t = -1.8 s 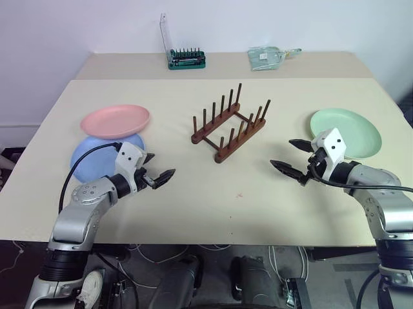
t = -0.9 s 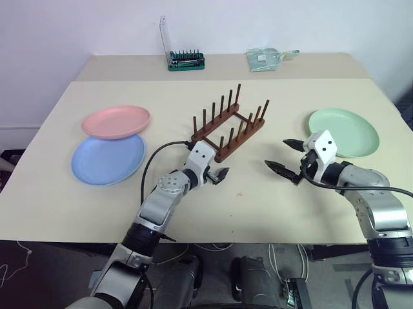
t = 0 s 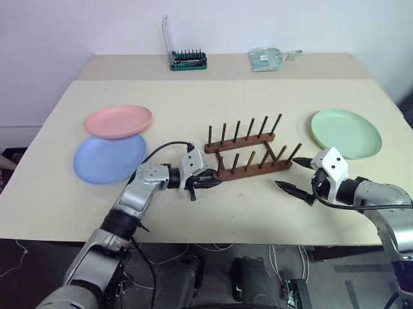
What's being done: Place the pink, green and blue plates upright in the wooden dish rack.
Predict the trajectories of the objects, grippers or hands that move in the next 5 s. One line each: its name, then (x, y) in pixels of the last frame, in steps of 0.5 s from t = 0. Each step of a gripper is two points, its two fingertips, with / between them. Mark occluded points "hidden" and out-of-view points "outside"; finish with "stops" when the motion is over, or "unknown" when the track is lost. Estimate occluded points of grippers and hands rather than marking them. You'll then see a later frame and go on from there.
wooden dish rack: (250, 153) (252, 148) (254, 142) (254, 134) (252, 131) (256, 131) (257, 131) (257, 131) (254, 131) stops
pink plate: (116, 122) (120, 121) (123, 121) (120, 122) (116, 122) (120, 119) (137, 98) (164, 64) (224, 55) (257, 51) (288, 59)
left gripper: (218, 172)/(223, 182) (217, 179)/(220, 187) (218, 173)/(222, 178) (220, 157)/(225, 162) (191, 140)/(202, 151) (123, 127)/(128, 132) (108, 107)/(111, 109) (129, 80)/(132, 84) (181, 64)/(185, 67) (166, 26)/(169, 30) (179, 88)/(189, 100)
right gripper: (291, 159)/(274, 181) (281, 171)/(273, 182) (274, 171)/(272, 174) (271, 159)/(268, 163) (264, 154)/(256, 169) (256, 147)/(247, 167) (252, 127)/(240, 155) (249, 98)/(234, 135) (231, 84)/(229, 109) (243, 83)/(244, 94) (281, 71)/(282, 75)

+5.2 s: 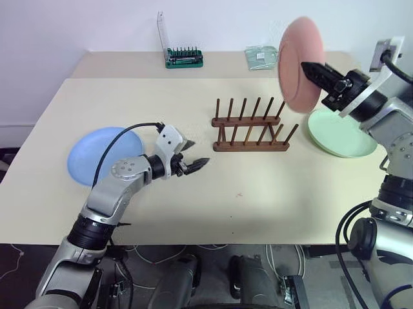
pink plate: (301, 65) (297, 79) (294, 98) (289, 105) (284, 104) (286, 105) (289, 105) (288, 105) (287, 105) (286, 104) (296, 107)
green plate: (342, 132) (342, 132) (342, 132) (339, 130) (322, 116) (293, 84) (263, 53) (256, 70) (256, 89) (256, 104) (264, 106)
left gripper: (196, 142)/(210, 158) (206, 153)/(219, 171) (208, 155)/(221, 174) (210, 158)/(223, 177) (213, 161)/(225, 181) (213, 162)/(226, 182) (214, 163)/(226, 183) (211, 160)/(225, 179) (208, 152)/(224, 172) (177, 115)/(199, 127) (70, 145)/(75, 154)
right gripper: (301, 62)/(303, 66) (300, 66)/(301, 70) (319, 59)/(320, 65) (337, 96)/(336, 104) (311, 126)/(308, 133) (286, 87)/(286, 92) (262, 48)/(263, 52) (261, 48)/(257, 55) (274, 46)/(260, 59) (260, 44)/(243, 70) (219, 72)/(206, 100)

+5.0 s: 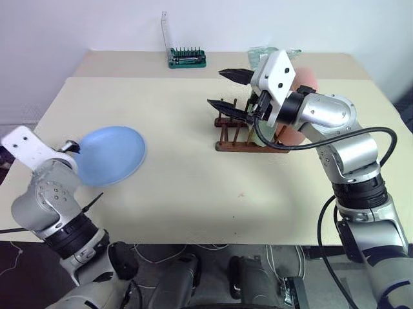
wooden dish rack: (252, 130) (250, 129) (243, 128) (243, 128) (243, 128) (239, 128) (234, 128) stops
pink plate: (296, 107) (292, 106) (283, 104) (283, 104) (280, 104) (276, 104) stops
green plate: (264, 106) (261, 105) (254, 104) (254, 104) (251, 104) (247, 103) stops
blue plate: (108, 156) (108, 152) (170, 64) (200, 66) (203, 63) (207, 62) (210, 72) (210, 88) (211, 103) stops
left gripper: (70, 145)/(75, 154) (81, 169)/(83, 173) (128, 70)/(132, 74) (156, 68)/(159, 71) (102, 16)/(106, 23) (98, 67)/(108, 74) (152, 133)/(168, 143) (164, 148)/(180, 158) (163, 150)/(179, 160) (154, 154)/(170, 164) (150, 156)/(165, 166)
right gripper: (219, 72)/(206, 100) (217, 78)/(206, 104) (208, 86)/(200, 126) (200, 99)/(199, 120) (196, 104)/(197, 111) (199, 79)/(200, 84) (203, 58)/(204, 62) (203, 55)/(204, 59) (218, 66)/(215, 72) (282, 118)/(272, 131) (307, 142)/(292, 156)

